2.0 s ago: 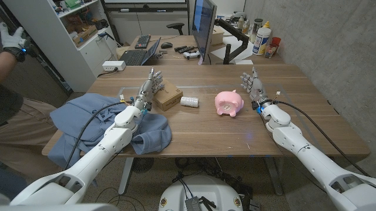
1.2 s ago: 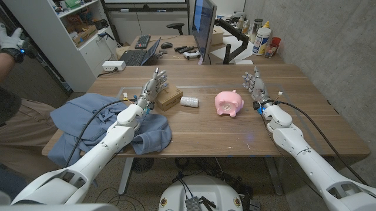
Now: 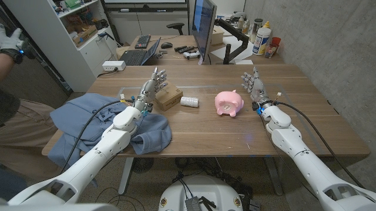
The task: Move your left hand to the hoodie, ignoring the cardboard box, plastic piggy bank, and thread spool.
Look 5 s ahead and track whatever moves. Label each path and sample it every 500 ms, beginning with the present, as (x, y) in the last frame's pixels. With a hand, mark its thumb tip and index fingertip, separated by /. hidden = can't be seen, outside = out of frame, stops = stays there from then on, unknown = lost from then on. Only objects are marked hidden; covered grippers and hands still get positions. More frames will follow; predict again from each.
left robot hand: (156, 67)/(164, 70) (155, 67)/(164, 70) (154, 67)/(163, 70) (153, 67)/(162, 70) (152, 69)/(160, 72) (151, 69)/(159, 72) (150, 70)/(158, 72) (148, 71)/(156, 72) (147, 72)/(154, 73) (147, 76)/(153, 76) (147, 79)/(151, 78)

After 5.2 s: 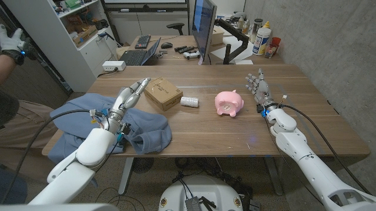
left robot hand: (147, 80)/(150, 79) (146, 82)/(148, 80) (146, 85)/(146, 82) (143, 87)/(142, 83) (138, 88)/(136, 84) (133, 89)/(130, 86) (126, 93)/(123, 90) (122, 93)/(118, 90) (119, 94)/(114, 91) (116, 95)/(112, 92) (115, 95)/(110, 92)
right robot hand: (260, 69)/(249, 74) (260, 68)/(249, 74) (259, 68)/(248, 73) (258, 67)/(247, 73) (257, 67)/(246, 73) (256, 66)/(245, 72) (255, 67)/(245, 72) stops

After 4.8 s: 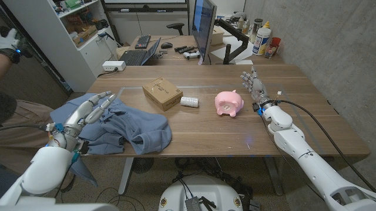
left robot hand: (115, 95)/(111, 92) (114, 95)/(109, 92) (113, 94)/(108, 92) (112, 95)/(107, 92) (112, 95)/(107, 93) (112, 96)/(106, 93) (112, 96)/(104, 93) (111, 96)/(101, 94) (109, 96)/(99, 93) stops

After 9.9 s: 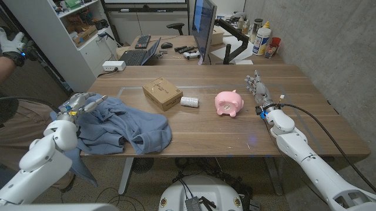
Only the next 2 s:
left robot hand: (107, 96)/(96, 94) (109, 97)/(98, 94) (110, 97)/(99, 94) (112, 99)/(101, 95) (114, 101)/(103, 97)

